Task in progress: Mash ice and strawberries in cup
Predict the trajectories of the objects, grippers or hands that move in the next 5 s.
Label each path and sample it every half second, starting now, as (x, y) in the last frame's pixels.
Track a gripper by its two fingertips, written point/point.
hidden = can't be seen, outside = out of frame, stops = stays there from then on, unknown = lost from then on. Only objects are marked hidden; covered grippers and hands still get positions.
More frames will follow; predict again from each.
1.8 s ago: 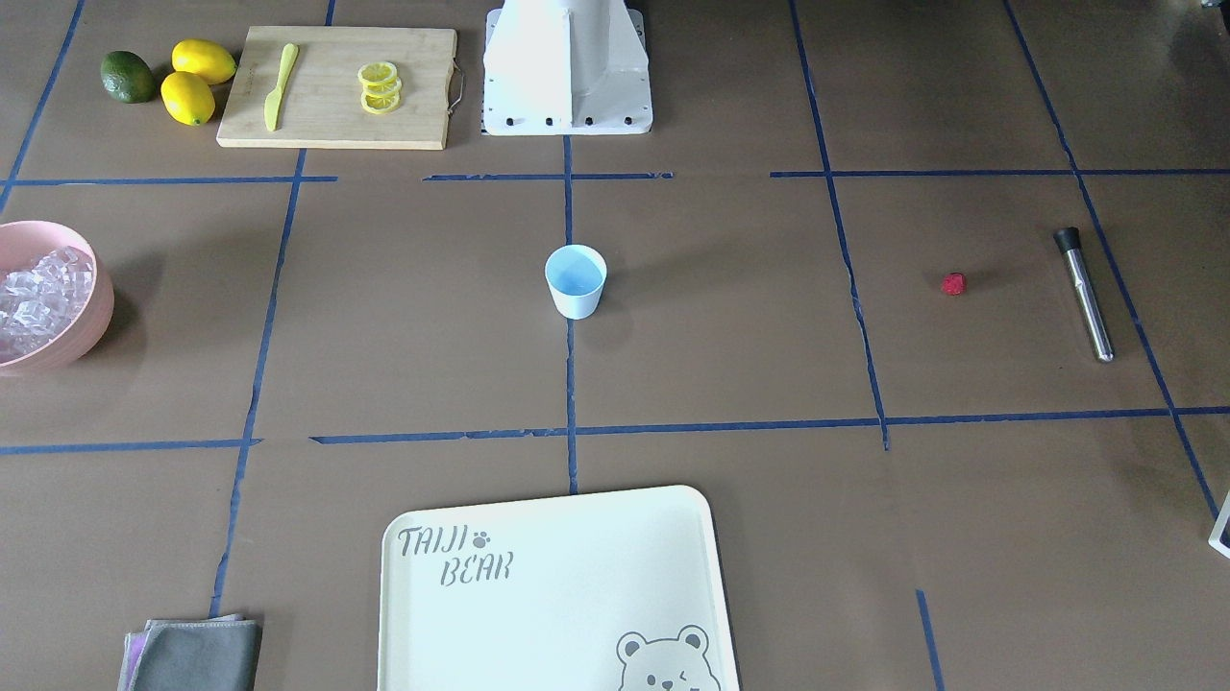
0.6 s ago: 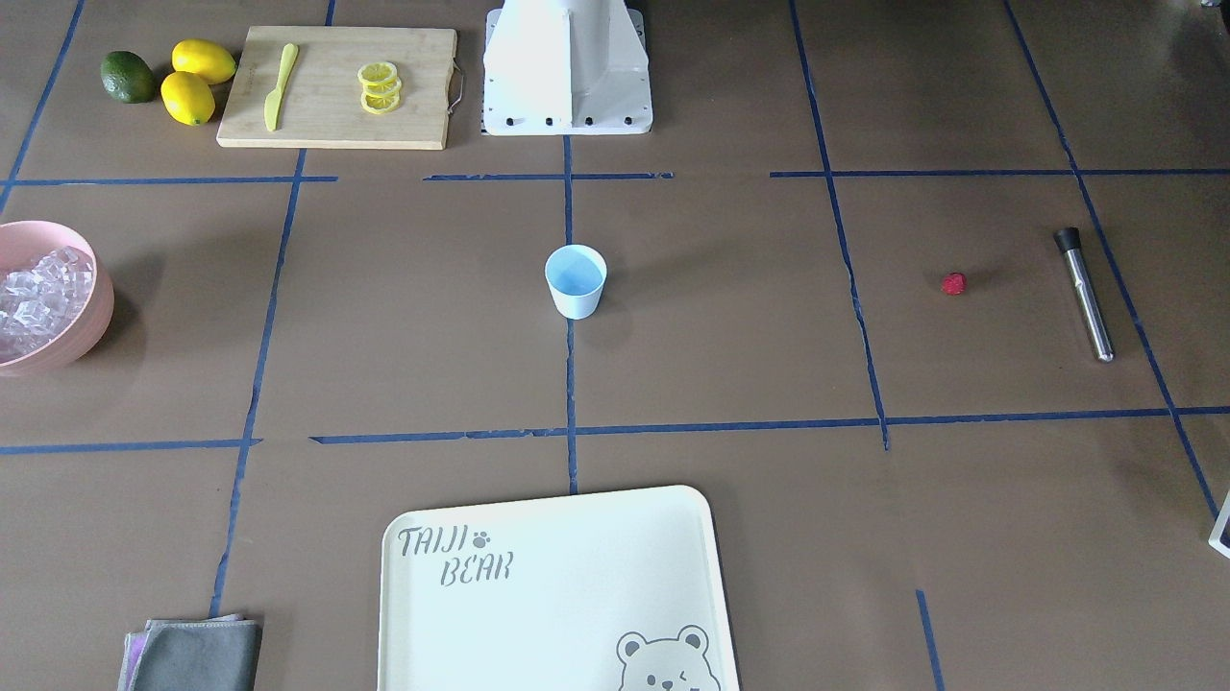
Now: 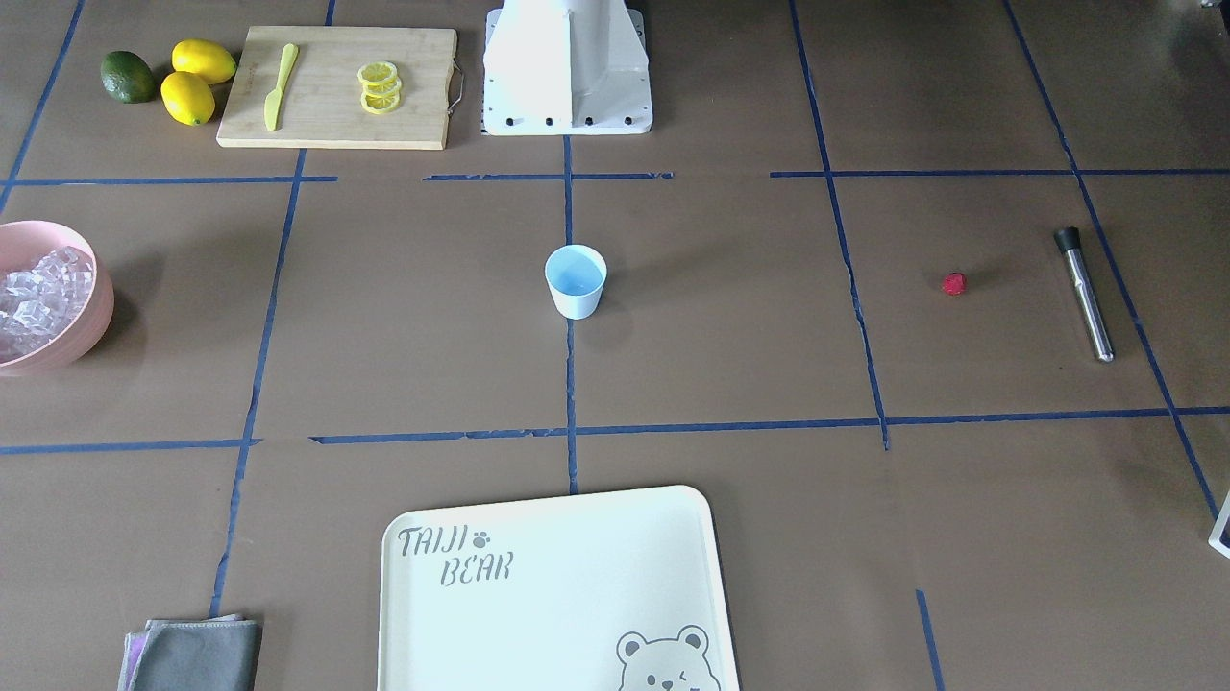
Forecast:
clear ice cube: (23, 282) (23, 282) (23, 282) (23, 282) (23, 282) (23, 282) (23, 282) (23, 282) (21, 278) (22, 259) (169, 250)
robot's right gripper: outside outside outside (9, 241)/outside (41, 259)/outside (40, 265)/outside (42, 272)/outside (41, 270)/outside (30, 270)/(11, 273) (15, 243)/outside (29, 225)/(9, 228)

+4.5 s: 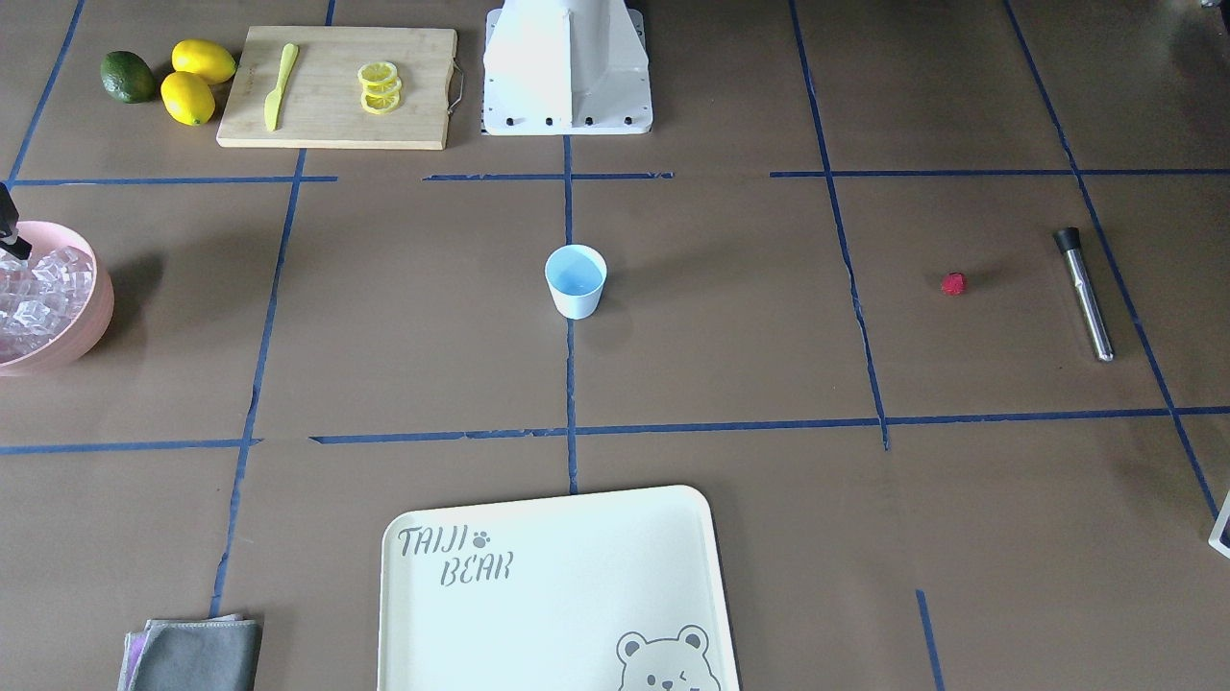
clear ice cube: (12, 259) (159, 251) (306, 243) (453, 235) (509, 245) (558, 256) (574, 270) (576, 285) stops
robot's right gripper: (16, 246)/outside (26, 225)/(7, 229) (181, 250)/(160, 253) (458, 231)/(439, 232) (567, 244)/(548, 244) (581, 257)/(563, 256) (584, 258)/(565, 258) (605, 253)/(551, 252) (614, 249)/(542, 247) (520, 240)/(443, 240) (265, 214)/(176, 219)

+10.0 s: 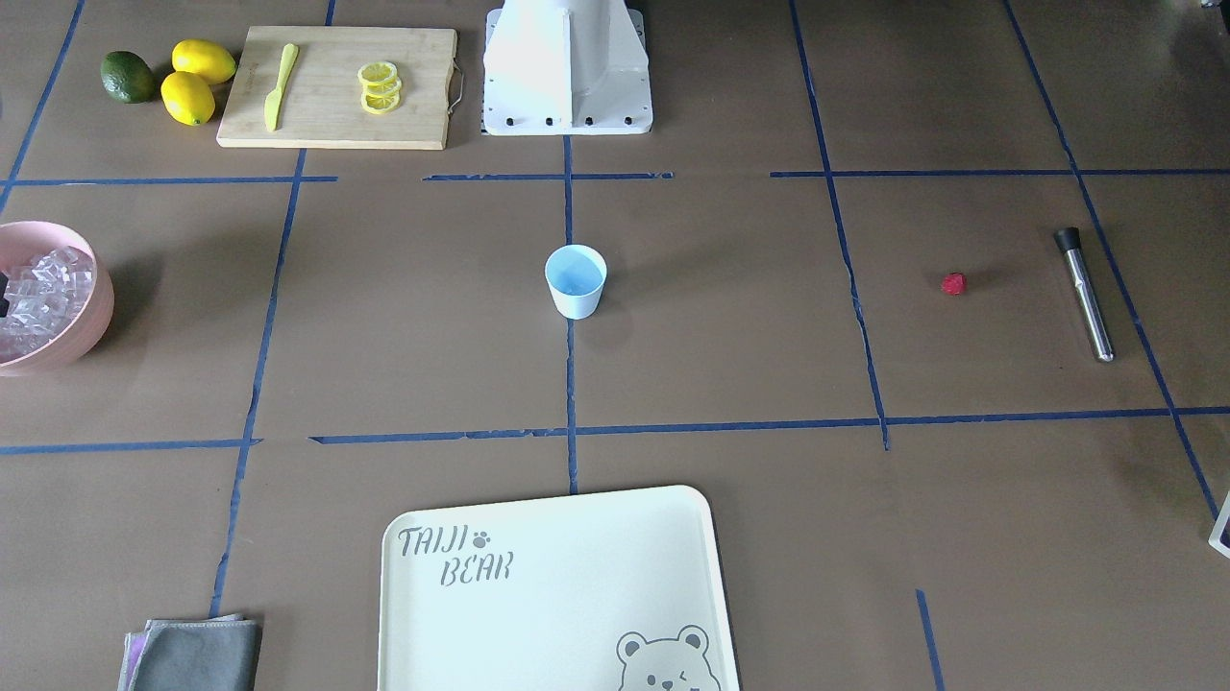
clear ice cube: hidden hidden hidden hidden hidden hidden hidden (104, 265) (289, 252) (522, 237) (569, 257)
robot's right gripper: outside outside outside outside outside outside outside (22, 241)/outside (338, 235)/(315, 235) (540, 235)/(520, 233) (598, 259)/(578, 257)

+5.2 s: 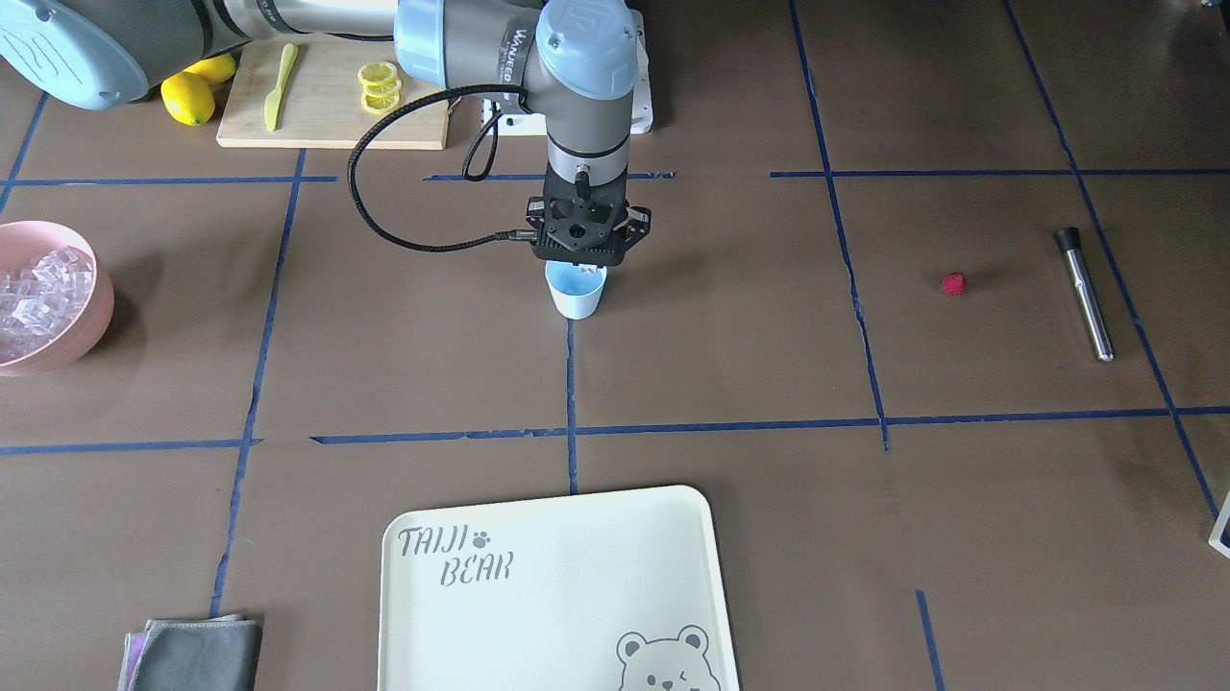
clear ice cube: (584, 263) (581, 272) (577, 281) stops
robot's right gripper: (597, 263)/(577, 260) (592, 263)/(573, 261) (590, 263)/(567, 260) (608, 261)/(548, 252) (584, 244)/(510, 237) (389, 199)/(304, 201) (144, 199)/(59, 209) (0, 242)/outside (29, 291)/outside (54, 302)/outside (50, 302)/outside

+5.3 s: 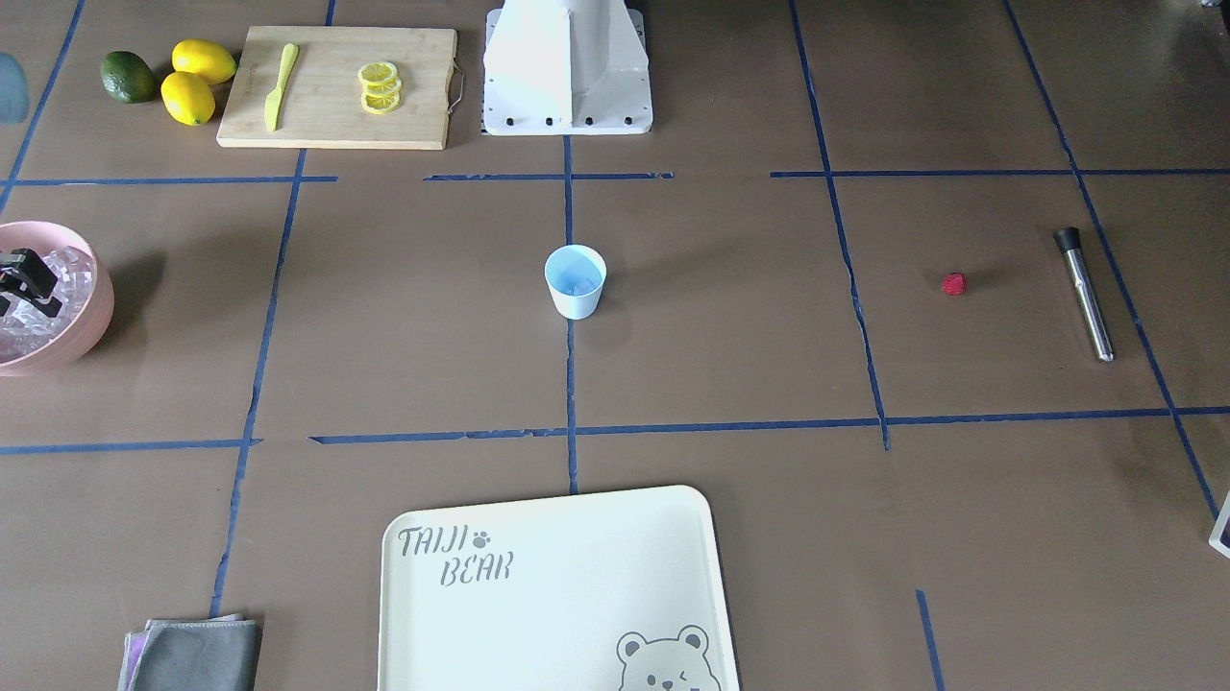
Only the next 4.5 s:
clear ice cube: (31, 313) (29, 314) (36, 308) (48, 298) (78, 287) (278, 271) (478, 256) (564, 257) (569, 270) (574, 283)
robot's right gripper: (43, 303)/outside (43, 305)/outside (34, 306)/(10, 306) (8, 289)/outside (82, 277)/(60, 277) (364, 246)/(342, 245) (535, 238)/(515, 236) (580, 259)/(561, 258) (582, 261)/(562, 259) (608, 256)/(538, 250)

